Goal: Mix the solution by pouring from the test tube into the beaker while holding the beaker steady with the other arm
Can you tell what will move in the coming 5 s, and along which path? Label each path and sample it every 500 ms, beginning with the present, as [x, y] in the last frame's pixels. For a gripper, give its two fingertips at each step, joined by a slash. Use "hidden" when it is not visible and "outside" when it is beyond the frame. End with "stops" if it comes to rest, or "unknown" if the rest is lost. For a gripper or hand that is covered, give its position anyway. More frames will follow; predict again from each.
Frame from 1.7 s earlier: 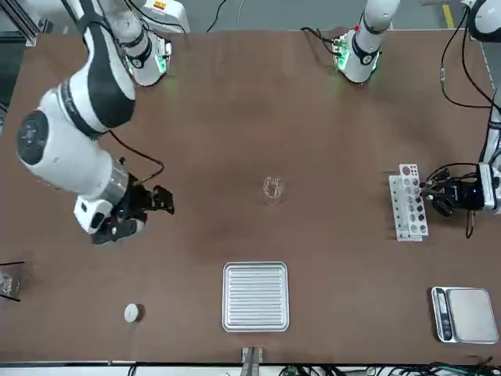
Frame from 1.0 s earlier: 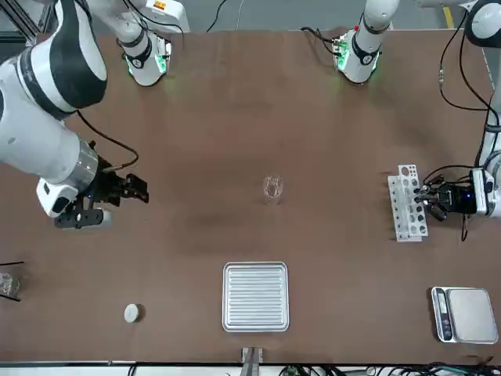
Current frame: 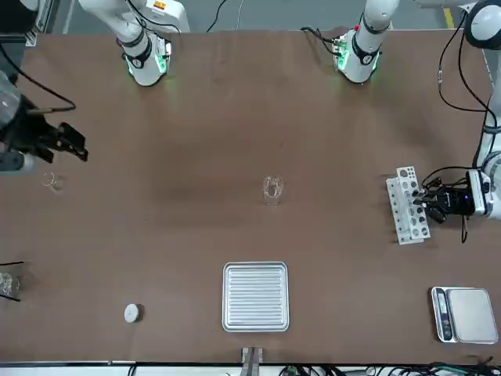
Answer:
left gripper: [85, 160]/[51, 161] [62, 150]/[27, 147] [57, 148]/[23, 145] [60, 150]/[26, 147] [59, 150]/[25, 147] [58, 150]/[24, 148] [56, 151]/[22, 149] [55, 151]/[21, 150] [52, 151]/[18, 150] stops
right gripper: [413, 194]/[414, 203] [411, 195]/[412, 203] [410, 196]/[411, 204] [409, 196]/[411, 204] [409, 196]/[411, 204] [410, 195]/[412, 206] [411, 193]/[413, 208] [414, 190]/[417, 210] [420, 186]/[423, 209] [433, 180]/[439, 201] [455, 166]/[463, 197]

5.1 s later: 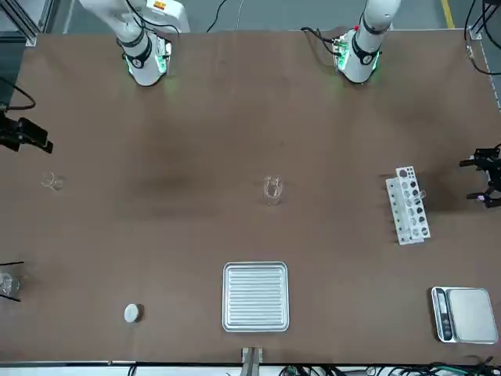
right gripper: [460, 164]/[467, 197] [478, 148]/[484, 186] [474, 136]/[481, 179] [460, 134]/[476, 178] [452, 152]/[478, 188] [450, 159]/[481, 187] [450, 164]/[485, 184] [448, 166]/[486, 181] [442, 165]/[480, 177] [442, 163]/[482, 172] [451, 164]/[491, 168]

